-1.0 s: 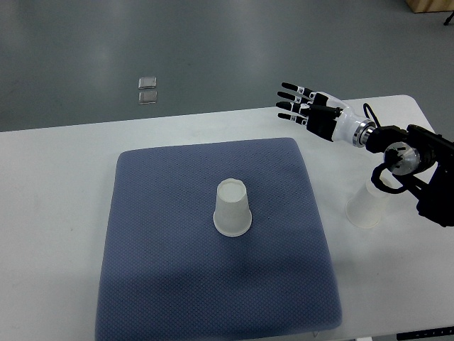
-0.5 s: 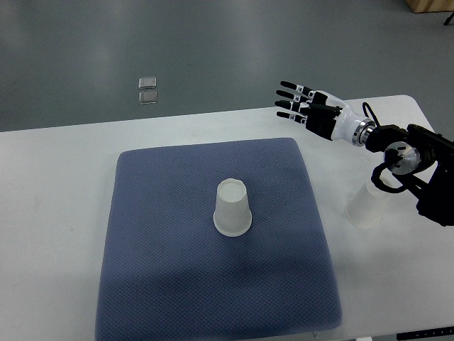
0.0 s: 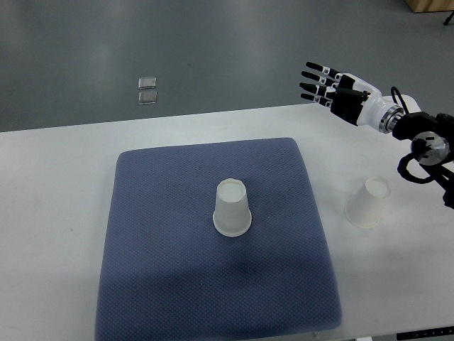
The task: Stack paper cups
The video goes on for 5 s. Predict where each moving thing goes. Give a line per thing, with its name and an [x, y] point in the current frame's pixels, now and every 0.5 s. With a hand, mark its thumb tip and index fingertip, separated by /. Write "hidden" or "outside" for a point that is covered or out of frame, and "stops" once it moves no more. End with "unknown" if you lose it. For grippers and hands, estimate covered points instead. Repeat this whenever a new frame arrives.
white paper cup: [368, 202] [368, 202] [368, 202] [368, 202] [368, 202] [368, 202] [367, 201] [366, 198] [363, 179] [319, 154] [253, 156]
black and white robot hand: [317, 90]/[306, 64] [341, 128]/[321, 99] [366, 166]/[335, 133] [390, 205]/[350, 168] [384, 209]/[347, 175] [379, 212]/[345, 183] [377, 211]/[349, 190] [372, 206]/[351, 190] [369, 188]/[346, 171] [328, 162]/[300, 148] [264, 163]/[234, 149]

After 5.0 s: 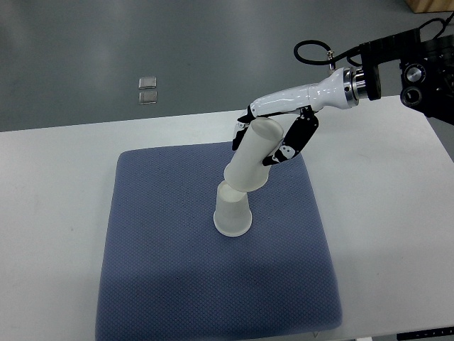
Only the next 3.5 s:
white paper cup: [253, 156] [240, 169] [235, 174] [234, 187] [233, 201] stops
black and white robot hand: [263, 163]/[233, 149] [250, 176]/[221, 163] [245, 181]/[217, 168] [250, 186]/[212, 164] [254, 190]/[206, 159] [258, 157]/[223, 117] [276, 120]/[265, 86] [289, 110]/[289, 91]

